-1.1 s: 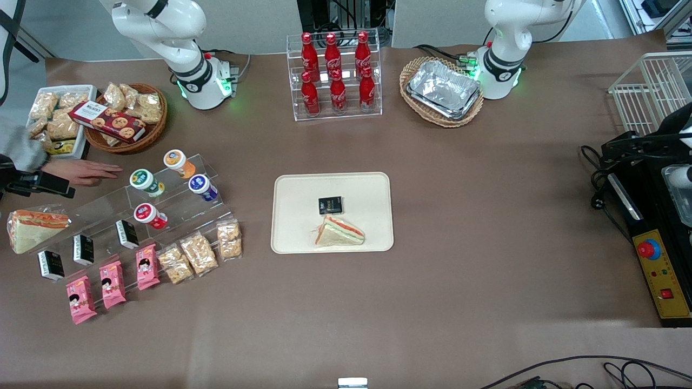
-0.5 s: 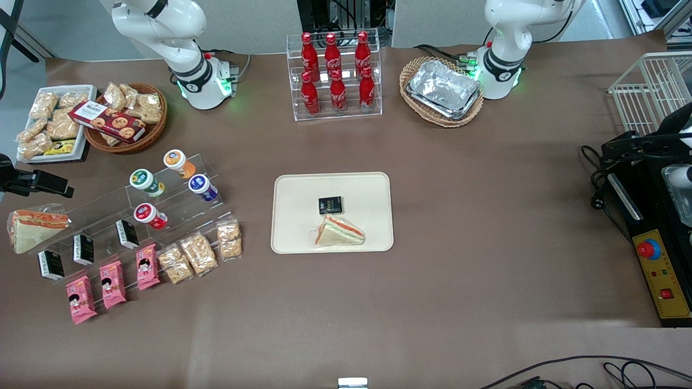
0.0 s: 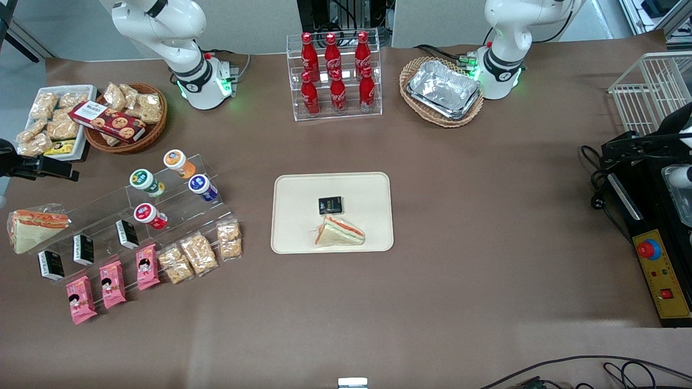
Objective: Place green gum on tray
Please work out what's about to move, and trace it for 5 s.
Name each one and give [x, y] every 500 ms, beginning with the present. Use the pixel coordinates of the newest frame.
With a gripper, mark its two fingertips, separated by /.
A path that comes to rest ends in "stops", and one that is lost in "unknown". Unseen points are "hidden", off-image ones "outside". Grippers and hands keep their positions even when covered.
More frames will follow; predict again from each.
green gum bottle: [147, 183] [147, 183] [147, 183] [147, 183] [147, 183] [147, 183] [136, 183] [107, 174] [106, 165] [137, 164] [208, 175]
gripper: [39, 177]/[77, 177] [54, 163]/[90, 164] [90, 157]/[123, 157] [120, 167]/[151, 167] [126, 176]/[155, 177] [132, 183]/[154, 184] [128, 185]/[146, 185] [95, 176]/[115, 176] [67, 159]/[89, 158] [136, 159]/[157, 158] [222, 174]/[243, 174]

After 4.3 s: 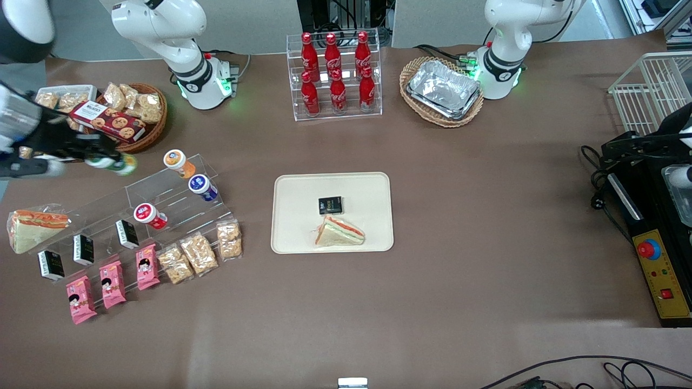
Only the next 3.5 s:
green gum bottle: [112, 160] [183, 171] [254, 182] [289, 187] stops
gripper: [100, 160]/[122, 158] [197, 167]/[218, 168] [254, 179]/[273, 181] [283, 184]/[300, 186] [287, 190]/[303, 192] [277, 192]/[303, 196] [220, 198]/[249, 205] [137, 191]/[170, 196]

